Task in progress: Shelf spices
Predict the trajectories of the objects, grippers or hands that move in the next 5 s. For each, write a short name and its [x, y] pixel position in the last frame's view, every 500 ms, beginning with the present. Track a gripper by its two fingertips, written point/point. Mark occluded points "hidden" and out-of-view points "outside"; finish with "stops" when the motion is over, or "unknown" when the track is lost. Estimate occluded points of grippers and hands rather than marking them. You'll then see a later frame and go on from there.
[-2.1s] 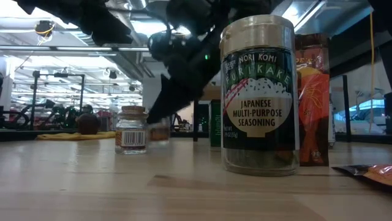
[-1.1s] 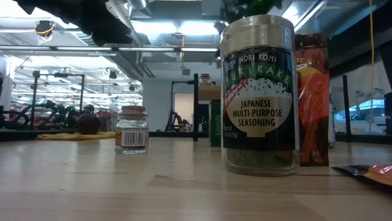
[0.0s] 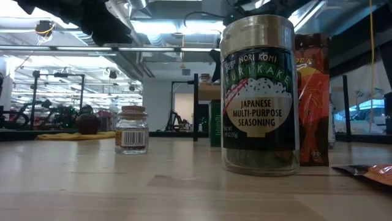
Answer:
robot's right gripper: [210, 72]/[217, 73] [209, 72]/[217, 74] [208, 66]/[218, 68] [219, 69]/[228, 69] [216, 77]/[226, 77] [212, 80]/[221, 80] [213, 84]/[221, 83] [217, 83]/[227, 81] [214, 82]/[223, 80] [213, 83]/[221, 81] [211, 50]/[218, 51]

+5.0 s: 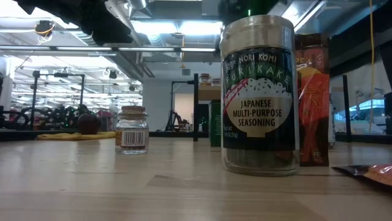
small cork-topped glass jar: [132, 130] [132, 130] [132, 130] [134, 130] [135, 111] [159, 74] [210, 52] hidden [219, 80] stops
robot's right gripper: [211, 50]/[218, 51] [165, 12]/[169, 24] [126, 81]/[136, 86] [127, 113]/[137, 114] [127, 115]/[134, 115] [153, 35]/[159, 40] [205, 26]/[212, 28] [215, 59]/[222, 61] [210, 69]/[217, 71] [208, 68]/[219, 70] [218, 57]/[228, 60]

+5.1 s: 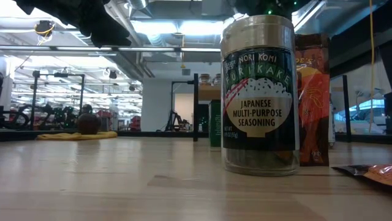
robot's left gripper: [131, 42]/[129, 36] [131, 42]/[129, 35] [131, 42]/[129, 36] [131, 42]/[129, 36] [131, 42]/[129, 36] [144, 36]/[141, 26] [167, 54]/[165, 48] [168, 57]/[166, 52] [164, 54]/[162, 49] [142, 36]/[139, 29] [140, 38]/[137, 32]
robot's right gripper: [221, 63]/[231, 65] [222, 79]/[233, 77] [219, 77]/[230, 75] [214, 71]/[224, 70] [208, 61]/[214, 62] [249, 1]/[248, 17] [245, 32]/[251, 34] [247, 27]/[252, 31] [245, 16]/[249, 21] [238, 31]/[241, 35] [238, 41]/[240, 47]

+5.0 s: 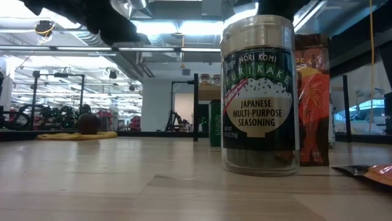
orange taco seasoning packet: [301, 100] [301, 100] [301, 100] [301, 100] [300, 83] [286, 49] [242, 11] [256, 35] [292, 47] [306, 54] [314, 59]
robot's right gripper: [238, 41]/[240, 47] outside/[281, 13] [293, 3]/[283, 33] [289, 60]/[282, 69] [284, 66]/[283, 66] [286, 24]/[285, 24] outside [257, 12]/[257, 12] [293, 19]/[293, 19] [317, 37]/[317, 37] [317, 42]/[317, 42]

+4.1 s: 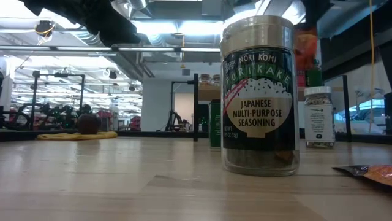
orange taco seasoning packet: [300, 50] [308, 55] [316, 60] [322, 64] stops
robot's right gripper: [300, 23]/[300, 23] [319, 39]/[319, 39] [319, 45]/[319, 45] [316, 50]/[317, 50] [313, 49]/[318, 46] [300, 21]/[307, 24] outside [375, 1]/[348, 25] outside outside/[390, 166] outside

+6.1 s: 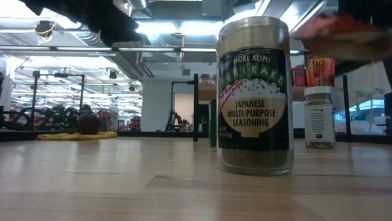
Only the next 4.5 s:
orange taco seasoning packet: [341, 37] hidden [197, 26] [194, 26] [184, 19] [171, 8] [163, 2] hidden hidden hidden
robot's left gripper: [141, 37]/[138, 30] [161, 31]/[158, 17] [190, 31]/[188, 12] [202, 29]/[199, 9] [201, 18]/[200, 15] [192, 7]/[192, 7] outside outside stops
robot's right gripper: [336, 41]/[335, 40] outside [222, 15]/[222, 15] [217, 18]/[217, 18] [214, 21]/[214, 20] outside outside outside outside outside

